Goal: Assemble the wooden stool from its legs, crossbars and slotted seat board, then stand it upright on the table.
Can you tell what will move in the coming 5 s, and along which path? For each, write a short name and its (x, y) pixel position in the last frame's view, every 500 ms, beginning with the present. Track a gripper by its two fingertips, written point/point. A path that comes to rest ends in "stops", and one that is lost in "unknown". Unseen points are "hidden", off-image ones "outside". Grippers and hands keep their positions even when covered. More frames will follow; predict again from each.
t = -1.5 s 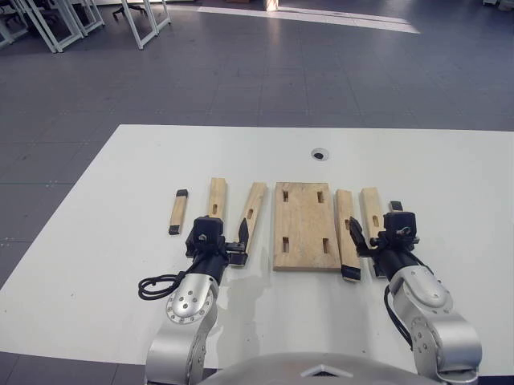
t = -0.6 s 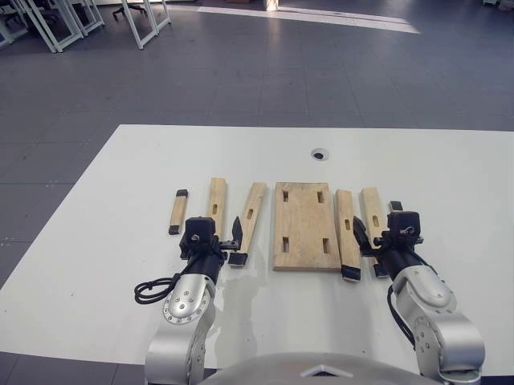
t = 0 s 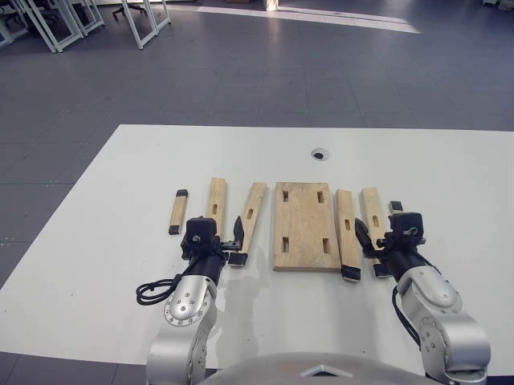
short wooden crossbar with black ends: (401, 225) (401, 225) (401, 225) (401, 225) (399, 222) (328, 127) (286, 166) (277, 175) (279, 171) (262, 175) (190, 192)
left gripper: (191, 218)/(239, 216) (191, 219)/(239, 216) (190, 220)/(239, 217) (190, 220)/(237, 217) (189, 217)/(238, 215) (251, 163)/(263, 164) (266, 157)/(277, 158) (268, 151)/(279, 149) (269, 148)/(275, 145) (250, 148)/(257, 146) (175, 163)/(184, 165)
right gripper: (356, 217)/(401, 213) (373, 226)/(415, 224) (389, 236)/(429, 234) (393, 238)/(418, 237) (401, 235)/(410, 233) (334, 148)/(343, 140) (295, 186)/(303, 178) (287, 195)/(295, 187) (288, 194)/(297, 184) (299, 194)/(319, 182) (353, 177)/(391, 171)

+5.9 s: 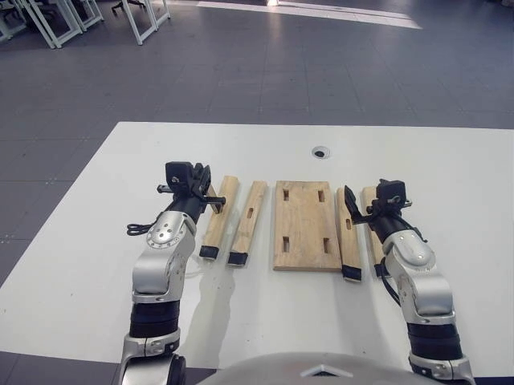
short wooden crossbar with black ends: (210, 192) (212, 191) (220, 192) (225, 192) (229, 192) (228, 192) (224, 193) (220, 195) (211, 197) stops
slotted wooden leg with black tip: (219, 217) (220, 217) (227, 218) (231, 219) (230, 219) (230, 219) (228, 220) (225, 221) (220, 223) stops
left gripper: (199, 164)/(208, 166) (201, 164)/(210, 165) (209, 165)/(217, 166) (215, 166)/(223, 167) (222, 165)/(231, 166) (221, 164)/(230, 166) (218, 168)/(227, 170) (213, 172)/(221, 174) (200, 175)/(209, 176) (197, 176)/(205, 176) (198, 171)/(211, 169)
right gripper: (345, 185)/(382, 179) (345, 188)/(381, 181) (344, 188)/(381, 183) (344, 190)/(380, 184) (343, 191)/(379, 185) (342, 193)/(378, 187) (342, 193)/(378, 187) (342, 192)/(378, 187) (341, 192)/(377, 186) (337, 190)/(373, 184) (336, 190)/(372, 184)

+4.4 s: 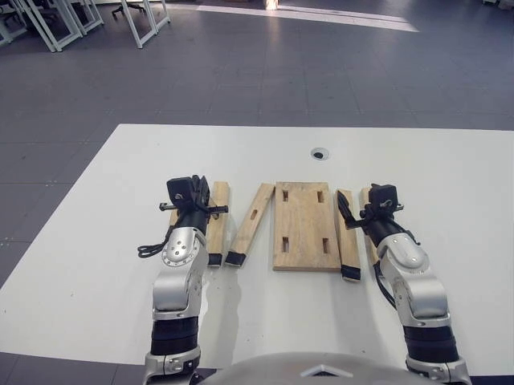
short wooden crossbar with black ends: (208, 197) (208, 197) (207, 196) (206, 196) (206, 196) (206, 196) (207, 196) (197, 166) (184, 129) (189, 84) (253, 57)
slotted wooden leg with black tip: (218, 224) (217, 224) (217, 224) (217, 224) (217, 224) (218, 223) (218, 222) (215, 194) (210, 159) (226, 117) (301, 90)
left gripper: (196, 176)/(204, 176) (200, 174)/(211, 172) (189, 157)/(210, 156) (178, 141)/(209, 139) (173, 148)/(211, 147) (176, 190)/(218, 190) (179, 233)/(224, 234) (185, 215)/(222, 215) (192, 183)/(218, 181) (215, 146)/(230, 143) (278, 132)/(288, 129)
right gripper: (337, 190)/(373, 184) (337, 190)/(372, 184) (336, 190)/(371, 184) (335, 190)/(371, 185) (335, 191)/(370, 186) (336, 194)/(371, 189) (336, 197)/(372, 192) (334, 181)/(362, 181) (330, 161)/(350, 166) (324, 133)/(331, 144) (313, 96)/(300, 114)

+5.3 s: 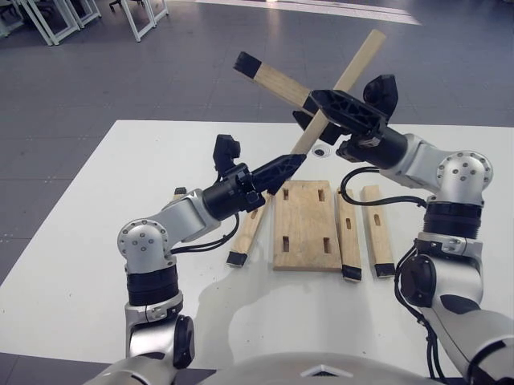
short wooden crossbar with black ends: (279, 84) (289, 87) (298, 90) (310, 93) (315, 93) (318, 102) (311, 131) (304, 160) (298, 183) (300, 179) (301, 174)
slotted wooden leg with black tip: (326, 113) (341, 117) (353, 118) (361, 115) (363, 112) (364, 115) (354, 142) (344, 170) (336, 191) (337, 186) (339, 180)
wooden seat board with four slots: (305, 225) (305, 225) (305, 225) (305, 225) (298, 232) (279, 250) (278, 250) (276, 250) (275, 250) (276, 248) (278, 246)
left gripper: (296, 157)/(306, 156) (303, 168)/(312, 167) (271, 176)/(290, 183) (258, 208)/(284, 229) (256, 222)/(279, 245) (234, 233)/(251, 258) (231, 232)/(250, 255) (228, 230)/(248, 252) (225, 228)/(247, 249) (228, 228)/(250, 248) (230, 227)/(252, 247)
right gripper: (310, 93)/(293, 112) (313, 109)/(300, 120) (327, 106)/(315, 115) (333, 106)/(324, 115) (334, 105)/(328, 113) (333, 113)/(333, 120) (322, 145)/(327, 145) (311, 178)/(322, 170) (302, 205)/(318, 191) (304, 210)/(320, 198) (306, 215)/(322, 204)

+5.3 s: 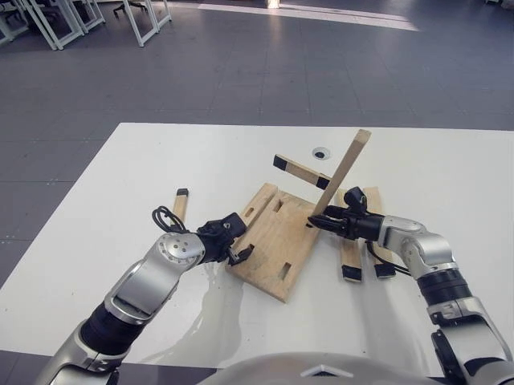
short wooden crossbar with black ends: (302, 172) (300, 172) (299, 172) (306, 176) (310, 181) (298, 171) (293, 170) stops
slotted wooden leg with black tip: (340, 176) (338, 176) (337, 176) (343, 182) (346, 188) (336, 173) (331, 167) stops
slotted wooden leg with black tip: (377, 232) (380, 232) (382, 232) (382, 232) (382, 232) (382, 232) (382, 232) (382, 232) (386, 231) (419, 144) (300, 88)
left gripper: (231, 226)/(254, 246) (230, 227)/(253, 247) (230, 227)/(253, 247) (231, 228)/(255, 248) (233, 231)/(255, 251) (227, 230)/(256, 247) (233, 241)/(267, 253) (220, 217)/(259, 222) (201, 201)/(242, 204) (223, 189)/(250, 185) (277, 172)/(279, 180)
right gripper: (308, 218)/(323, 208) (349, 177)/(371, 167) (377, 82)/(389, 83) (345, 72)/(354, 70) (333, 78)/(343, 76) (430, 4)/(442, 0) (384, 162)/(426, 158) (372, 243)/(416, 238) (381, 251)/(408, 248) (410, 171)/(433, 176) (328, 158)/(343, 156)

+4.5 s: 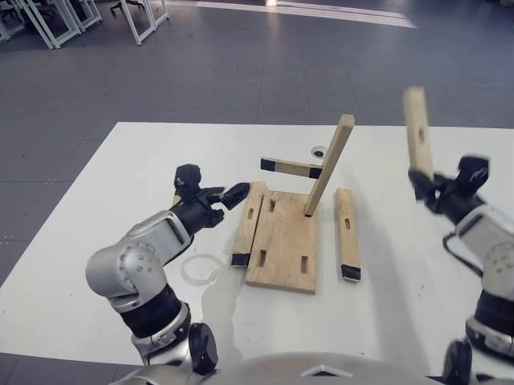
short wooden crossbar with black ends: (292, 168) (292, 168) (292, 168) (292, 168) (292, 168) (292, 168) (292, 168) (293, 171) (297, 182) (300, 186) (298, 186)
wooden seat board with four slots: (285, 241) (285, 241) (285, 241) (285, 241) (285, 241) (285, 241) (286, 242) (294, 244) (312, 255) (320, 260) (319, 260)
slotted wooden leg with black tip: (419, 144) (300, 88) (259, 166) (260, 165) (250, 158) (220, 146) (228, 146) (228, 149) (239, 178) (248, 191) (250, 187)
left gripper: (223, 189)/(250, 185) (277, 172)/(279, 180) (273, 177)/(285, 182) (273, 168)/(283, 170) (263, 157)/(273, 157) (237, 147)/(246, 145) (247, 150)/(255, 149) (248, 153)/(257, 154) (257, 180)/(265, 188) (264, 191)/(271, 202) (265, 187)/(271, 197)
right gripper: (410, 171)/(433, 176) (328, 158)/(343, 156) (294, 210)/(304, 197) (291, 212)/(302, 198) (304, 200)/(314, 188) (314, 230)/(343, 215) (302, 264)/(326, 236) (315, 271)/(333, 239) (343, 276)/(348, 236) (354, 279)/(353, 235) (354, 278)/(351, 235)

